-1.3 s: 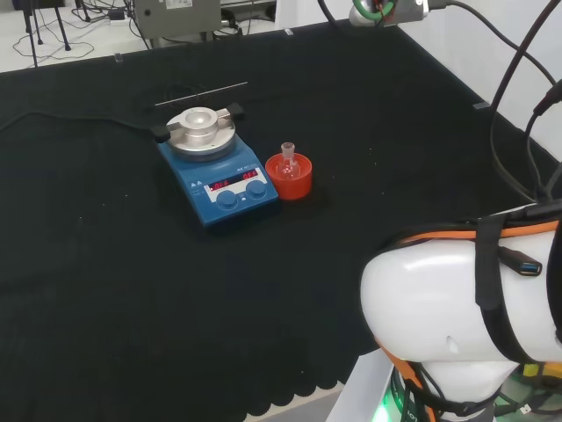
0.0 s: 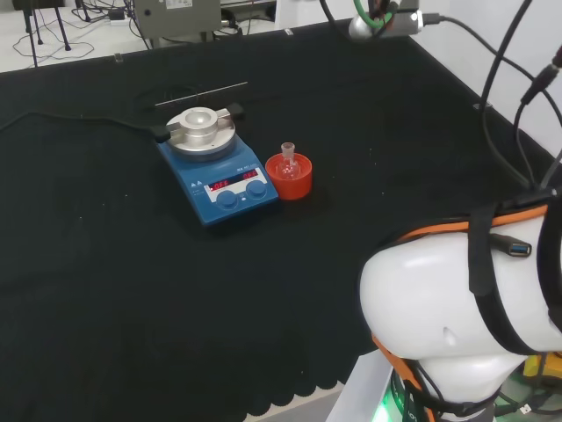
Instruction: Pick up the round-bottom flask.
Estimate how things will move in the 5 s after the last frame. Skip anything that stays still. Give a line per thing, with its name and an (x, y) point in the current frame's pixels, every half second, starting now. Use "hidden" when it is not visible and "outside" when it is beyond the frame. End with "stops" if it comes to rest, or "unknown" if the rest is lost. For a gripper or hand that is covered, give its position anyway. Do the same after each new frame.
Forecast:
robot's hand: outside (312, 1) (313, 50) (310, 97) (307, 117) (303, 142) (298, 141) (295, 145) (292, 148) stops

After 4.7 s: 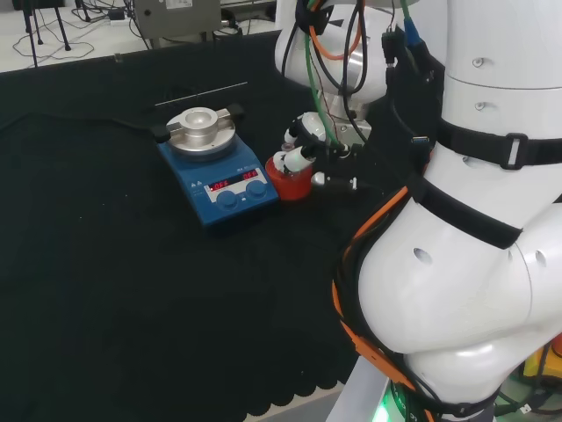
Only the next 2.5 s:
glass round-bottom flask: (288, 163) (288, 163) (288, 162) (287, 162) (291, 155) (290, 142)
robot's hand: (287, 150) (288, 150) (288, 155) (289, 153) (293, 146) (294, 136)

